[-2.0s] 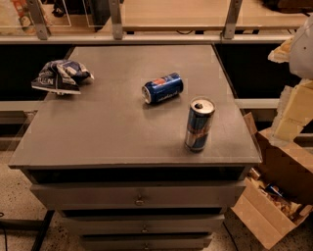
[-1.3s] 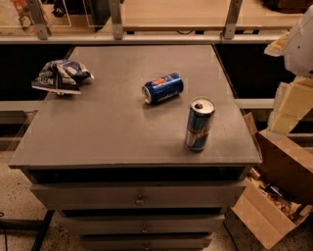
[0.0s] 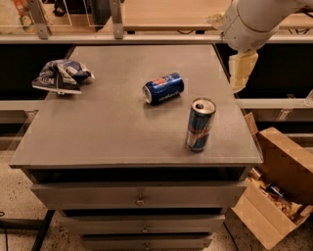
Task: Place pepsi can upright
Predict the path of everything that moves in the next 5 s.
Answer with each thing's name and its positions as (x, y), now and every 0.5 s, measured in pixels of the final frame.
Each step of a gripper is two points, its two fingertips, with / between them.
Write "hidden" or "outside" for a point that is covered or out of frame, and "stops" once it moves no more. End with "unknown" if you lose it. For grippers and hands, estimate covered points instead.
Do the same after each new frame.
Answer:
robot gripper: (236, 91)/(207, 20) (218, 86)/(186, 24) (204, 87)/(171, 31) (196, 94)/(164, 40) (188, 102)/(159, 50) (181, 107)/(154, 55) (176, 106)/(151, 53) (172, 105)/(148, 54) (172, 106)/(151, 59) (172, 105)/(156, 66) (171, 103)/(159, 76)

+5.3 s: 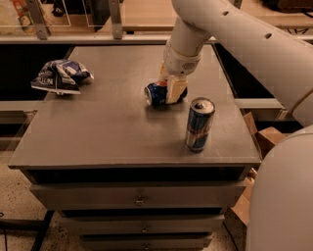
blue pepsi can: (166, 93) (171, 84) (175, 64) (172, 53) (176, 58) (182, 69) (189, 79) (189, 78) (193, 77) (197, 76) (200, 77)
robot gripper: (170, 101)/(160, 82) (174, 94)/(166, 73) (177, 75)/(171, 52) (173, 65)/(170, 41) (178, 71)/(176, 46) (182, 82)/(183, 57) (186, 92)/(191, 67) (186, 91)/(192, 67) (188, 88)/(197, 67) (192, 86)/(201, 69) (194, 86)/(205, 71)

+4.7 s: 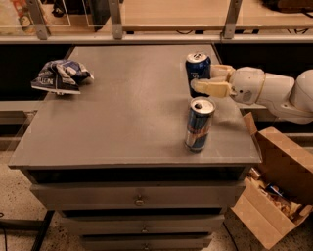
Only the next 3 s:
blue pepsi can: (199, 76) (201, 78) (204, 81) (208, 83) (213, 84) (220, 85) (220, 85)
robot gripper: (193, 85)/(203, 69) (195, 86)/(206, 72) (198, 89)/(209, 76) (202, 91)/(213, 78) (207, 91)/(218, 79) (213, 97)/(228, 80) (221, 106)/(240, 77)

